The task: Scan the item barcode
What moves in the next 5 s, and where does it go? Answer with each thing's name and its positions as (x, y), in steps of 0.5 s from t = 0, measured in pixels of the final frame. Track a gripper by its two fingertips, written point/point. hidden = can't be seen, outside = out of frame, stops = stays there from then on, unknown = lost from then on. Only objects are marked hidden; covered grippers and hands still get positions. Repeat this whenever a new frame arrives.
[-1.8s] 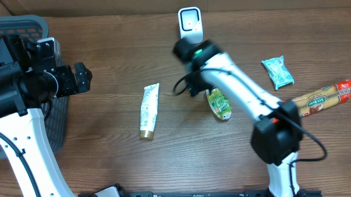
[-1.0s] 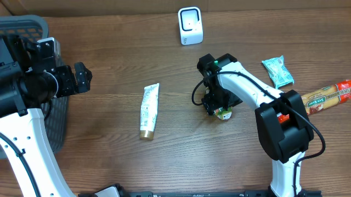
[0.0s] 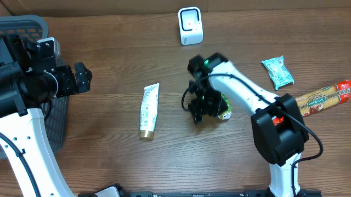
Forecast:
green snack pouch: (219, 103) (218, 98) (223, 86) (226, 79) (225, 80) (222, 80) (219, 84) (218, 88) stops
robot's right gripper: (197, 125)/(214, 118) (218, 118)/(234, 113) (232, 91)/(248, 93) (216, 67)/(234, 79) (210, 70)/(227, 87) (214, 81)/(222, 87) (209, 98)/(216, 99) (214, 88)/(231, 85) (220, 94)/(240, 92) (216, 101)/(236, 99) (211, 98)/(231, 97)

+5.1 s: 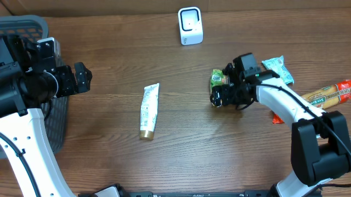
green snack pouch: (219, 88) (219, 88) (218, 88) (218, 90) (237, 95) stops
robot's right gripper: (211, 101)/(231, 99) (212, 102)/(227, 100) (216, 102)/(223, 101) (220, 103)/(223, 103) (243, 106)/(247, 106) (234, 108)/(243, 106) (217, 103)/(232, 98) (229, 83)/(251, 84) (256, 93)/(272, 100) (254, 98)/(269, 105) (251, 100)/(267, 106)

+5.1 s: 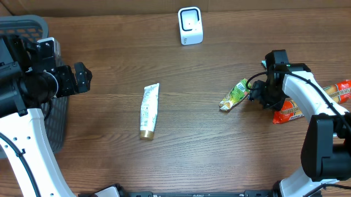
green snack pouch: (235, 94) (234, 94) (232, 93) (231, 93) (231, 93) (240, 88) (237, 93) (235, 95) (233, 98) stops
robot's right gripper: (251, 100)/(267, 106) (247, 90)/(260, 95) (229, 83)/(243, 86) (230, 88)/(247, 91) (228, 99)/(236, 100) (246, 93)/(247, 93) (243, 101)/(244, 101) (233, 105)/(241, 102) (219, 102)/(233, 98) (227, 91)/(253, 89) (222, 107)/(243, 105)

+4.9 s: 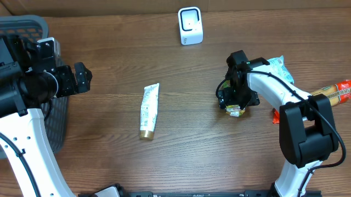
green snack pouch: (234, 98) (233, 98) (225, 93) (209, 80) (209, 75) (210, 72) (213, 69) (211, 28) (207, 12) (203, 14) (199, 15)
robot's right gripper: (222, 108)/(244, 105) (230, 107)/(239, 105) (220, 107)/(223, 106) (206, 89)/(207, 89) (204, 84)/(205, 84) (206, 81)/(207, 81) (211, 79)/(212, 79) (213, 29)/(217, 27) (212, 17)/(214, 15) (211, 24)/(211, 22) (207, 20)/(208, 18)

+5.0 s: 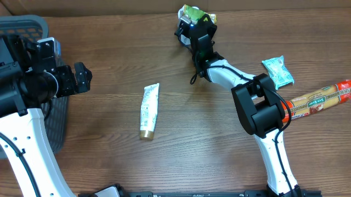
green snack pouch: (199, 15) (202, 14) (213, 25) (245, 51) (282, 82) (284, 91) stops
robot's right gripper: (207, 20)/(208, 18) (210, 16)/(211, 14) (212, 35)/(214, 33) (251, 61)/(253, 62) (275, 86)/(277, 88) (273, 91)/(286, 100) (252, 65)/(271, 75) (169, 84)/(188, 82) (152, 96)/(170, 92) (146, 100)/(162, 95) (151, 103)/(158, 100)

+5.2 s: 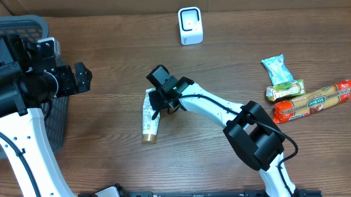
white tube with gold cap: (151, 115) (152, 115) (154, 115) (177, 112) (205, 107) (207, 101) (208, 103) (210, 102) (207, 102) (202, 102) (197, 103)
robot's right gripper: (156, 103)/(160, 102) (151, 98)/(168, 94) (147, 106)/(158, 102) (161, 105)/(162, 105) (200, 92)/(201, 92) (204, 87)/(205, 88) (207, 96)/(218, 97) (233, 89)/(245, 92) (234, 111)/(245, 113) (210, 132)/(220, 130) (181, 108)/(193, 103)

